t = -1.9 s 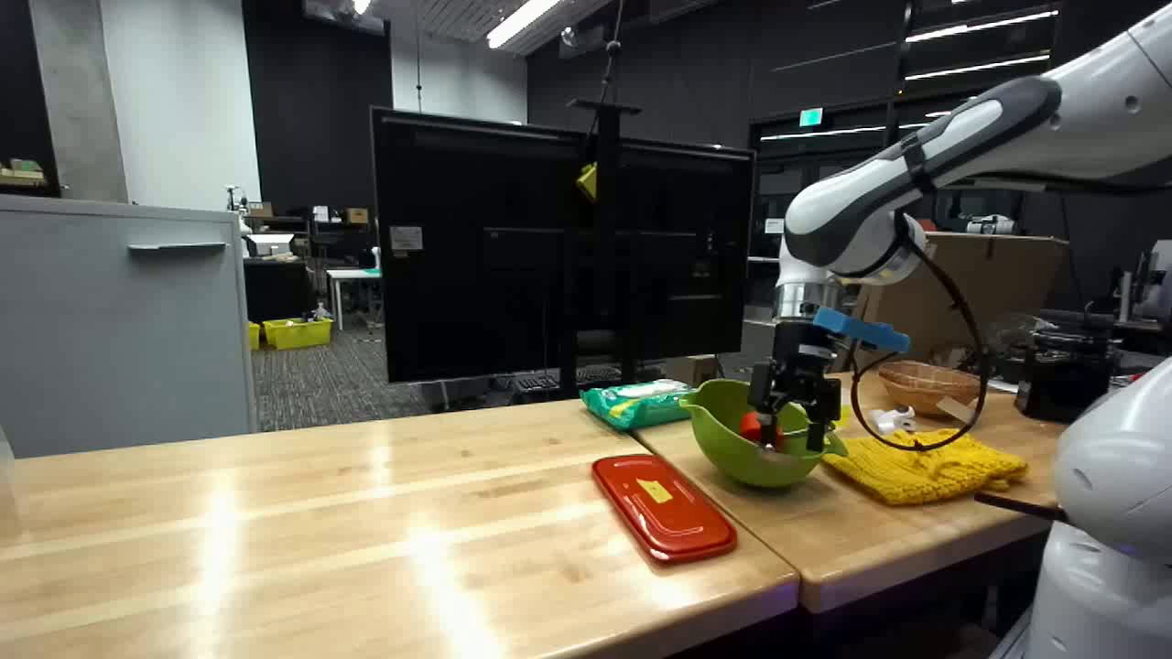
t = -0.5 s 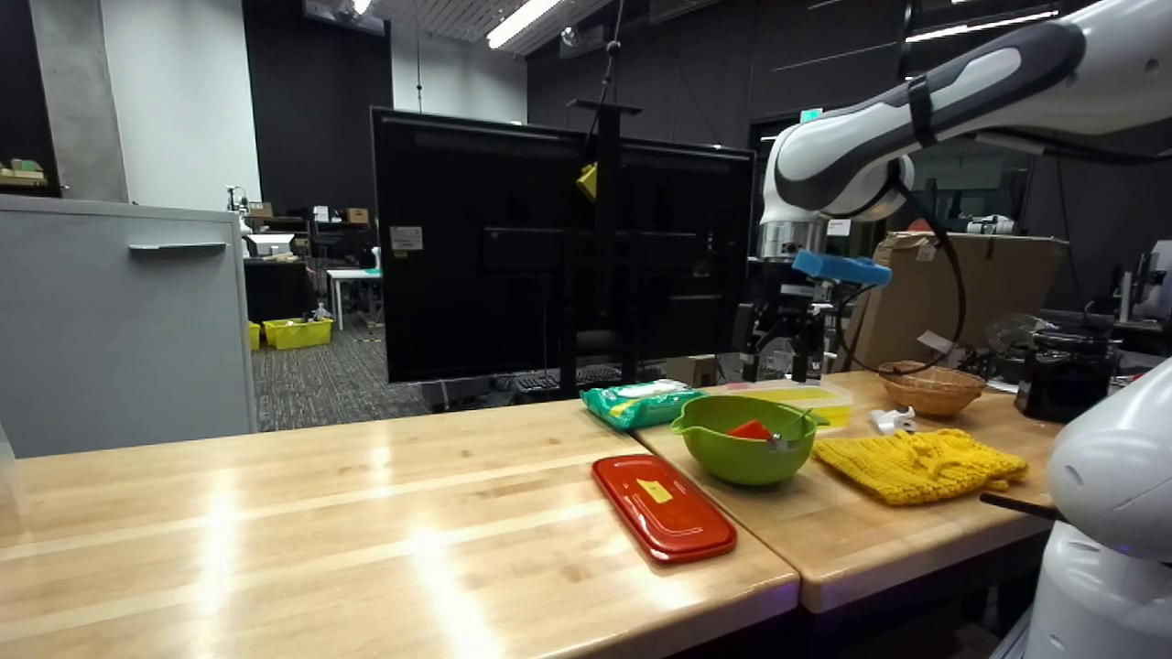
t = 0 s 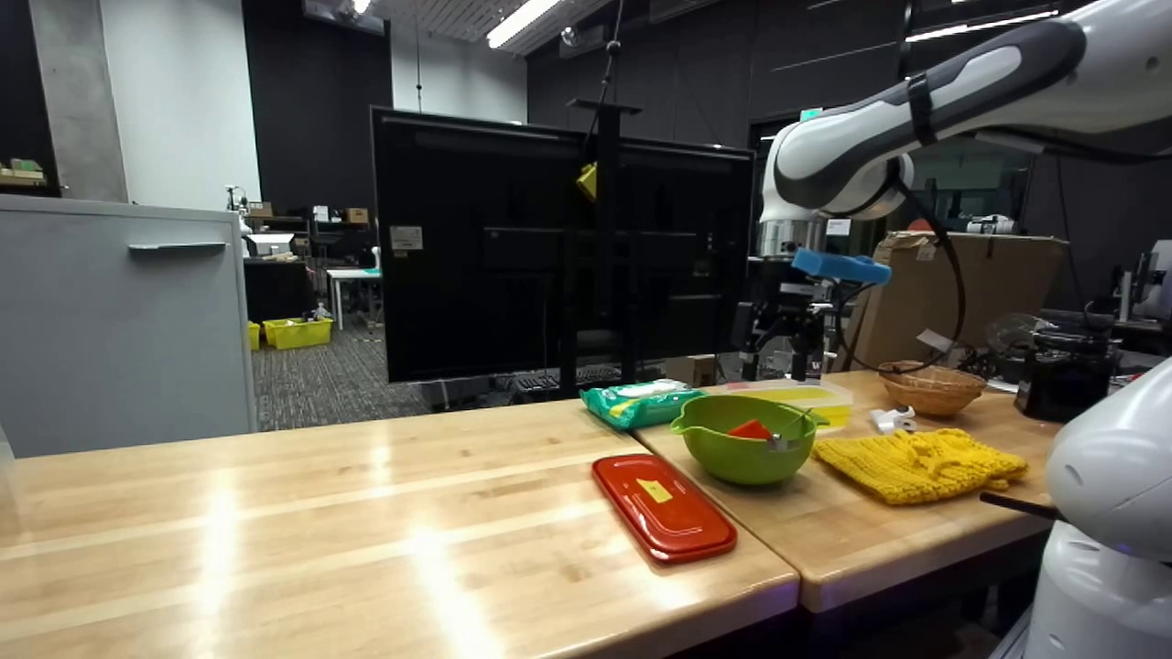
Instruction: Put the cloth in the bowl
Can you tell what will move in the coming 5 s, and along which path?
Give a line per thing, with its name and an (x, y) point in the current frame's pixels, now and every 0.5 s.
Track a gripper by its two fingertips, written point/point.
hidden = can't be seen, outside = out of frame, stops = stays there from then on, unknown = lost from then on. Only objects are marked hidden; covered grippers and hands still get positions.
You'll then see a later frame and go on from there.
gripper: (795, 379)/(751, 379) (801, 378)/(758, 378) (847, 369)/(804, 371) (901, 370)/(853, 370) (917, 372)/(867, 372) (916, 379)/(866, 378) (919, 419)/(869, 420) (924, 448)/(876, 448) (922, 469)/(878, 466) (921, 469)/(876, 463) (910, 468)/(881, 464)

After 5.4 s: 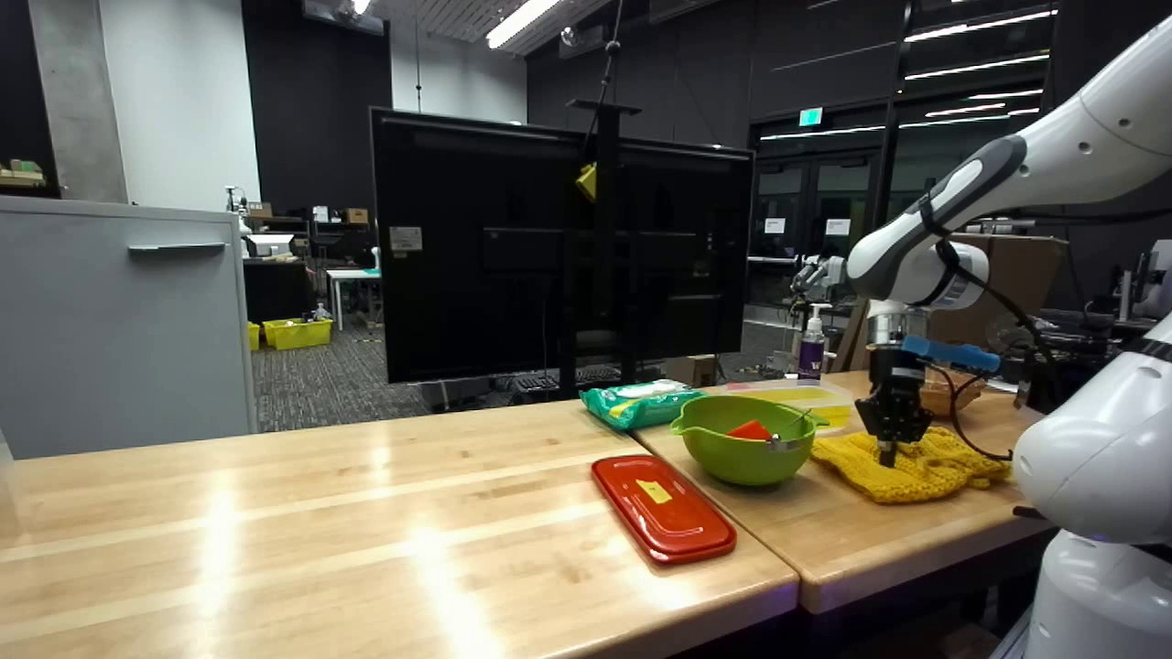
yellow knitted cloth: (912, 465) (906, 457) (901, 450) (896, 431) (890, 392) (861, 366) (820, 342) (771, 325) (730, 317) (725, 317) (743, 328)
gripper: (896, 468)/(890, 468) (894, 468)/(891, 467) (898, 444)/(895, 444) (897, 398)/(894, 398) (899, 355)/(896, 355) (883, 329)/(880, 328) (814, 306)/(811, 305) (777, 289)/(774, 288) (733, 283)/(730, 282) (726, 282)/(724, 281) (747, 296)/(745, 295)

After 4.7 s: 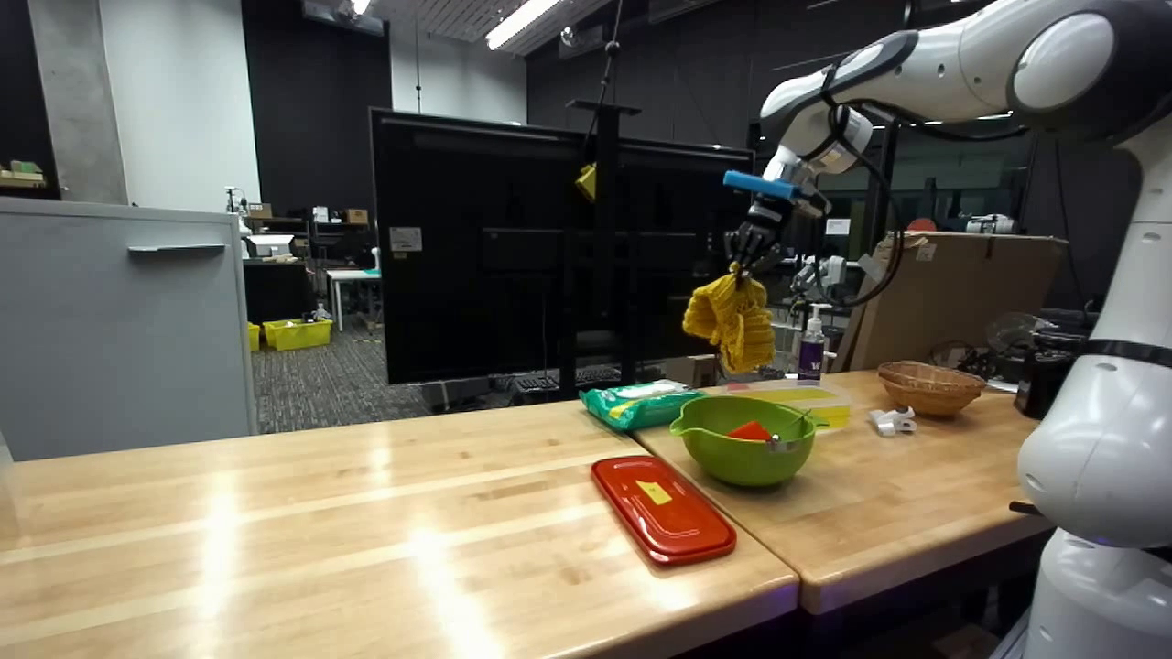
yellow knitted cloth: (731, 318) (753, 336) (763, 345) (770, 352) (773, 364) (775, 368) (776, 370) (780, 376) (780, 383) stops
gripper: (735, 287)/(732, 286) (755, 303)/(753, 302) (766, 313)/(764, 312) (774, 323)/(772, 322) (778, 338)/(776, 337) (784, 344)/(782, 343) (789, 348)/(786, 346) (794, 359)/(792, 358) (791, 372)/(789, 370) (791, 382)/(789, 380) (789, 389)/(786, 388)

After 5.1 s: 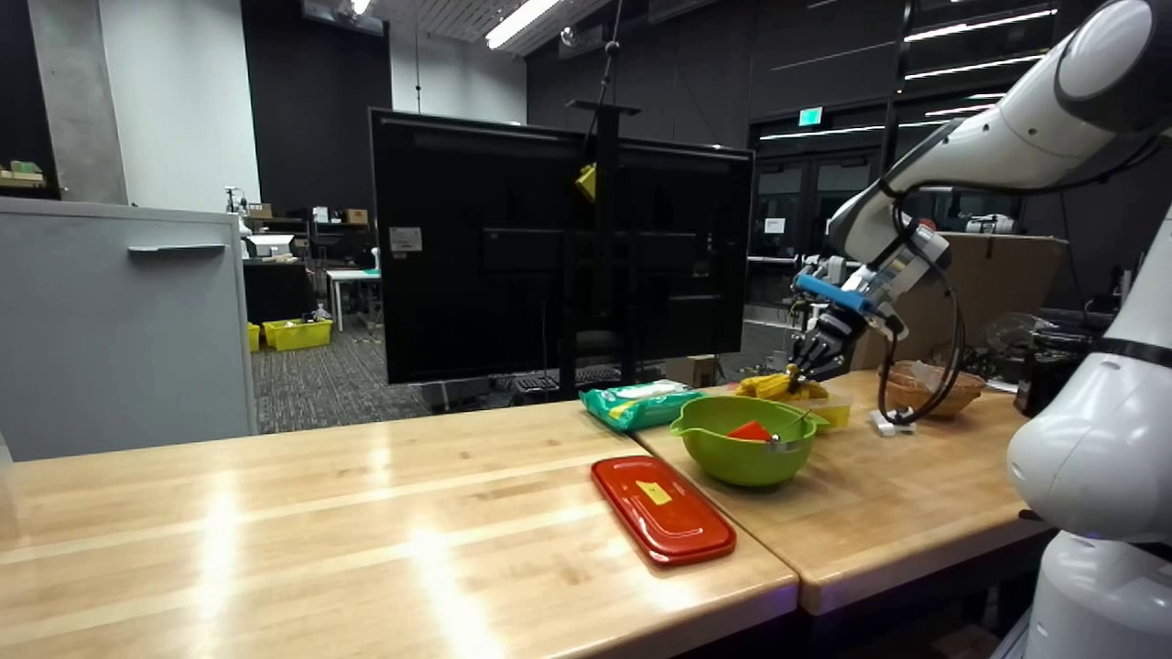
gripper: (788, 391)/(786, 389) (786, 395)/(784, 393) (784, 395)/(782, 393) (789, 391)/(776, 382) (800, 376)/(770, 357) (799, 356)/(764, 339) (785, 341)/(746, 330) (778, 324)/(732, 318) (758, 309)/(709, 306) (736, 298)/(686, 296) (726, 296)/(682, 294)

